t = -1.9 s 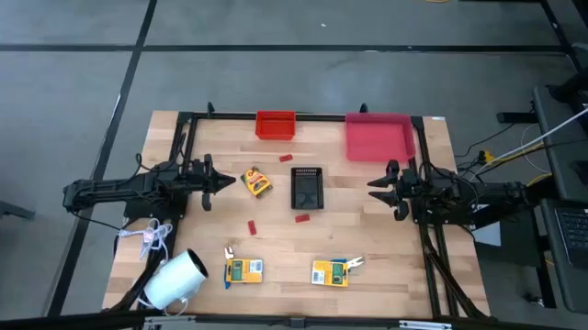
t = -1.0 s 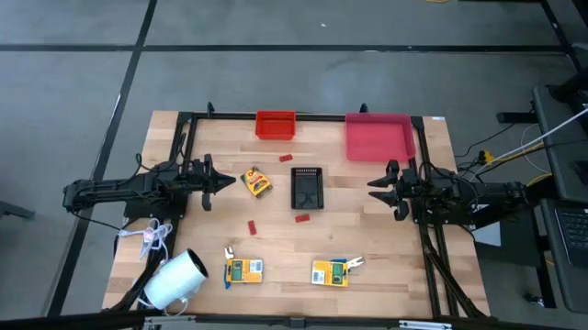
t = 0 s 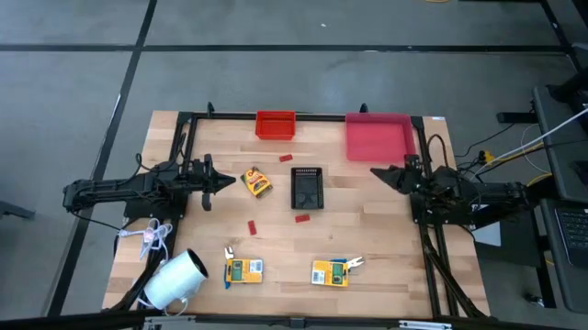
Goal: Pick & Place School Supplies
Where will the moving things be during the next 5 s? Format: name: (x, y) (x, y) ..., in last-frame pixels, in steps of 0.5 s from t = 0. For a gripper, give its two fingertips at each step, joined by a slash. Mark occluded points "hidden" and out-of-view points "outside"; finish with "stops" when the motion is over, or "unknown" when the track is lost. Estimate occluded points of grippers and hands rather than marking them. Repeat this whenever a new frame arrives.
robot's left gripper: (237, 180)/(237, 181) (236, 177)/(236, 177) (229, 166)/(229, 166) (213, 155)/(213, 155) (212, 145)/(212, 145) (192, 137)/(192, 137) (217, 139)/(219, 143) (213, 144)/(218, 152) (223, 150)/(227, 157) stops
robot's right gripper: (372, 172)/(370, 171) (377, 170)/(374, 170) (377, 166)/(374, 166) (380, 166)/(375, 163) (384, 175)/(377, 170) (400, 180)/(389, 174) (379, 225)/(378, 221) (352, 244)/(354, 243) (340, 257)/(342, 254) (345, 269)/(347, 265) (342, 268)/(344, 266)

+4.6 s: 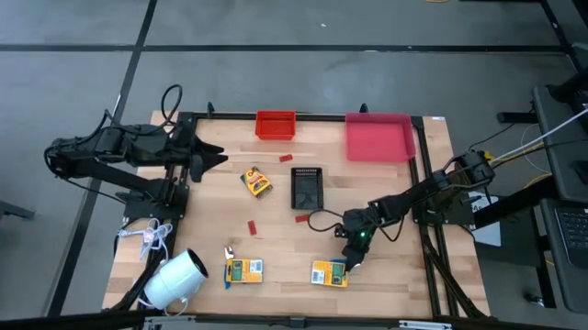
yellow crayon box: (330, 273) (320, 270) (311, 267) (299, 254) (281, 199) (283, 171) (284, 142) (289, 125) (293, 126) (292, 126) (289, 129)
robot's right gripper: (345, 270)/(347, 266) (342, 268)/(343, 266) (338, 272)/(338, 272) (310, 252)/(310, 252) (293, 198)/(293, 198) (295, 139)/(295, 139) (288, 133)/(288, 133) (295, 125)/(295, 125) (301, 126)/(301, 126) (299, 131)/(299, 131) (293, 124)/(294, 124)

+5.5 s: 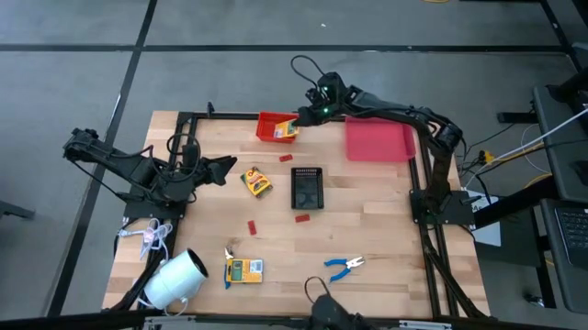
yellow crayon box: (256, 182) (256, 182) (256, 182) (256, 182) (256, 181) (255, 179) (249, 171) stops
robot's left gripper: (232, 157)/(237, 158) (227, 190)/(234, 194) (251, 195)/(256, 203) (264, 197)/(268, 203) (264, 190)/(267, 194) (264, 193)/(267, 197) (255, 184)/(256, 184) (267, 173)/(267, 173) (240, 172)/(241, 172) (239, 182)/(243, 179) (243, 187)/(248, 183)
robot's right gripper: (292, 125)/(294, 125) (295, 166)/(296, 163) (301, 156)/(303, 153) (310, 157)/(311, 154) (313, 164)/(314, 160) (314, 167)/(314, 163) (314, 167)/(315, 163) (312, 166)/(313, 162) (310, 168)/(311, 164) (312, 176)/(313, 172) (312, 174)/(313, 170)

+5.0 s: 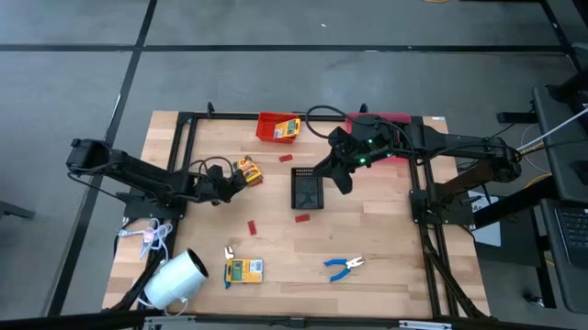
yellow crayon box: (249, 171) (249, 171) (249, 171) (249, 171) (250, 171) (251, 171) (256, 173) (258, 173) (259, 173) stops
robot's left gripper: (243, 187)/(248, 183) (247, 189)/(252, 186) (246, 185)/(252, 181) (247, 185)/(251, 182) (248, 185)/(250, 183) (249, 184)/(249, 184) (258, 185)/(258, 185) (260, 182)/(260, 182) (261, 181)/(261, 181) stops
robot's right gripper: (312, 174)/(313, 170) (313, 175)/(314, 171) (315, 177)/(316, 173) (315, 177)/(316, 173) (315, 177)/(316, 173) (316, 176)/(317, 172) (316, 177)/(317, 173) (316, 177)/(317, 173) (305, 180)/(306, 174) (279, 179)/(279, 173) (275, 185)/(274, 176)

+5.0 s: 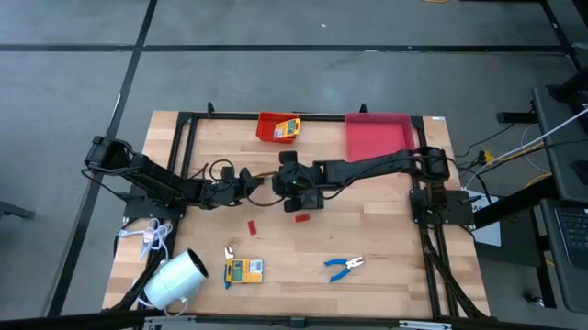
yellow crayon box: (263, 176) (263, 175) (264, 175) (264, 175) (264, 175) (264, 172) (267, 154) (277, 127) (275, 121) (278, 123) (281, 126)
robot's left gripper: (264, 179)/(264, 179) (265, 180)/(265, 180) (266, 178)/(266, 178) (266, 178)/(266, 178) (266, 177)/(266, 177) (269, 174)/(269, 173) (242, 155)/(242, 155) (233, 158)/(233, 158) (233, 161)/(233, 161) stops
robot's right gripper: (275, 185)/(274, 176) (273, 180)/(273, 171) (273, 180)/(272, 171) (273, 176)/(273, 170) (273, 174)/(273, 174) (273, 172)/(273, 172) (280, 146)/(280, 146) (282, 120)/(282, 120) (280, 122)/(280, 122) (281, 124)/(281, 124) (287, 125)/(287, 125)

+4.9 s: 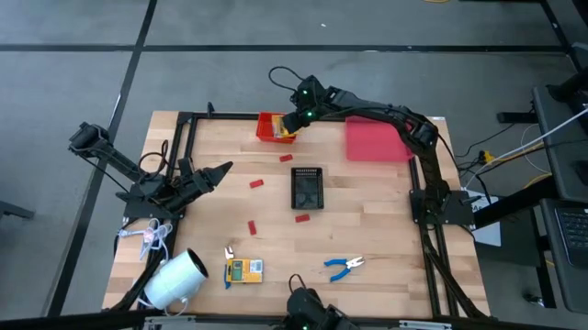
yellow crayon box: (244, 270) (244, 270) (244, 270) (244, 270) (244, 270) (244, 270) (244, 270) (245, 270) (245, 270) (246, 272) (257, 268)
robot's left gripper: (233, 163)/(233, 163) (233, 163)/(233, 163) (234, 173)/(234, 175) (233, 220)/(234, 222) (214, 248)/(217, 251) (226, 254)/(231, 259) (228, 256)/(233, 261) (226, 261)/(231, 267) (228, 259)/(233, 264) (226, 265)/(230, 270) (238, 270)/(238, 270)
robot's right gripper: (286, 126)/(286, 126) (289, 126)/(292, 124) (282, 153)/(284, 149) (293, 189)/(294, 184) (314, 199)/(314, 194) (336, 198)/(336, 193) (341, 198)/(341, 193) (342, 200)/(343, 195) stops

